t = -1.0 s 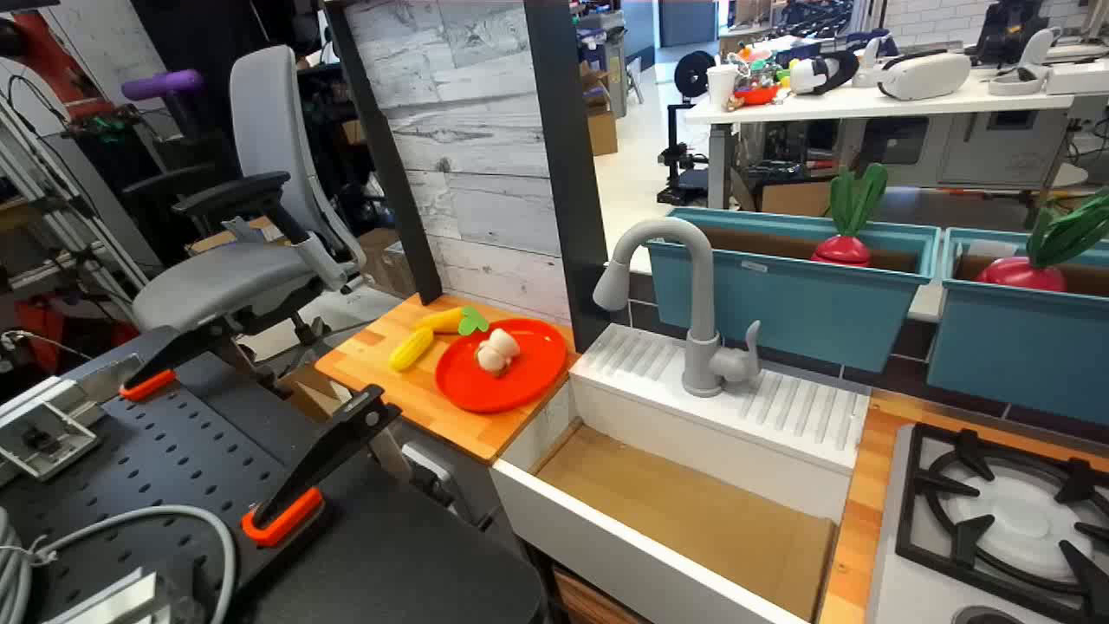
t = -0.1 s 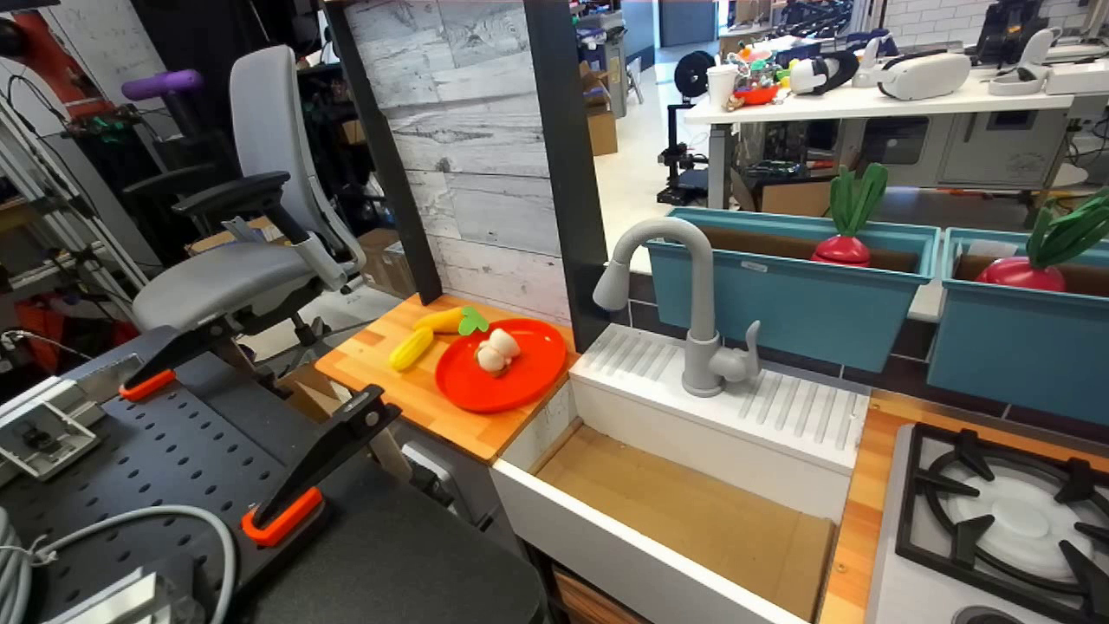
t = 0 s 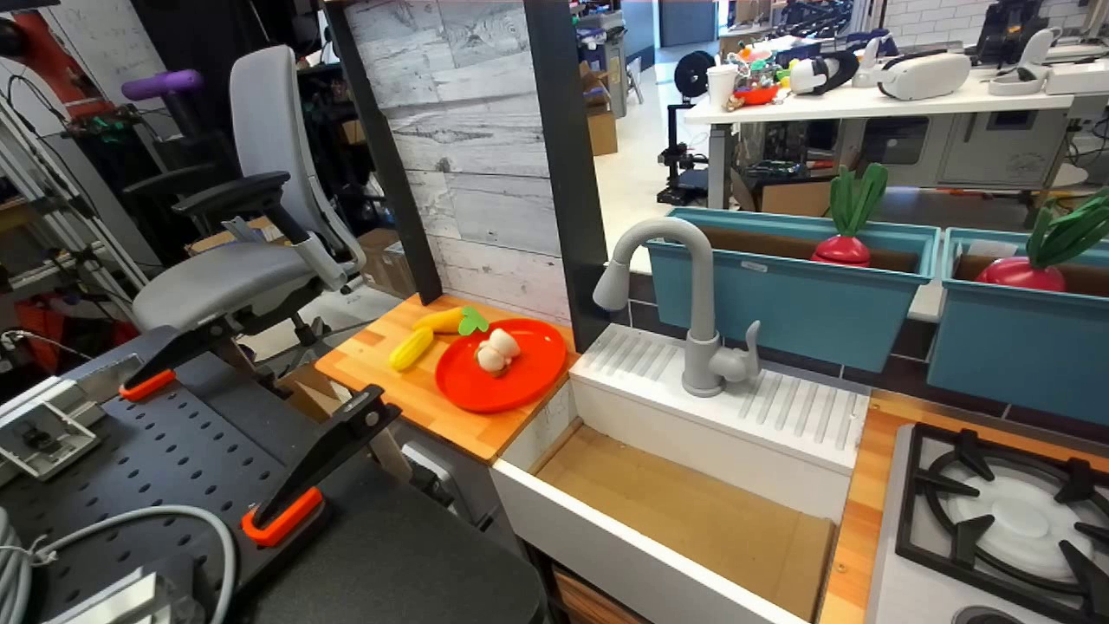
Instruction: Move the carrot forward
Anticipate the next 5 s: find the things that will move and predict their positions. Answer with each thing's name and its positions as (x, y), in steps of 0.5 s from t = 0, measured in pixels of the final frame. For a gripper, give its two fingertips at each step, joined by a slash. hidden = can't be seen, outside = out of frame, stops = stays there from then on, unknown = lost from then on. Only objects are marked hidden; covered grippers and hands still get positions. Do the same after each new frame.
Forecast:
gripper: outside/(167, 3) (189, 7)/(183, 26) (279, 134)/(246, 118) (342, 214)/(314, 183) (392, 260)/(372, 224) (430, 295)/(414, 258) (440, 313)/(422, 278) (440, 325)/(422, 292) (433, 336)/(418, 309) (440, 328)/(430, 310) (457, 328)/(439, 297)

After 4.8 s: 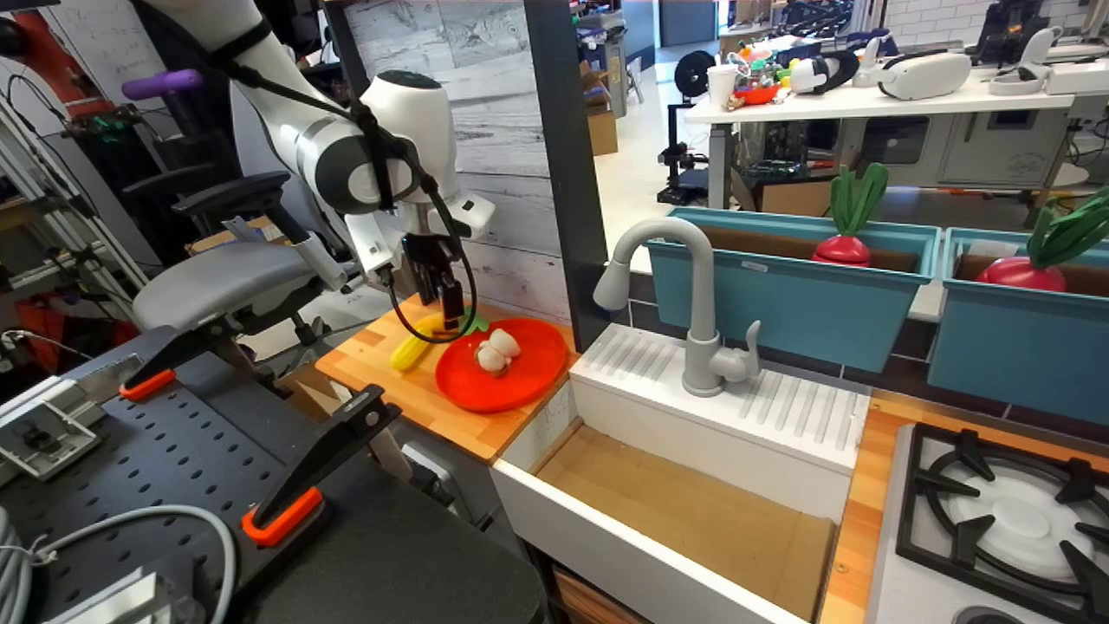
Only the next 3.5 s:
orange toy carrot with green leaves: (452, 321) (451, 319) (450, 317) (435, 299) (403, 320) (377, 338) (375, 346) (383, 348)
gripper: (450, 328)/(435, 300) (460, 330)/(447, 306) (456, 323)/(453, 317) (446, 302)/(443, 299) (409, 319)/(406, 316) (384, 340)/(381, 338) (387, 346)/(380, 343) (399, 346)/(375, 334)

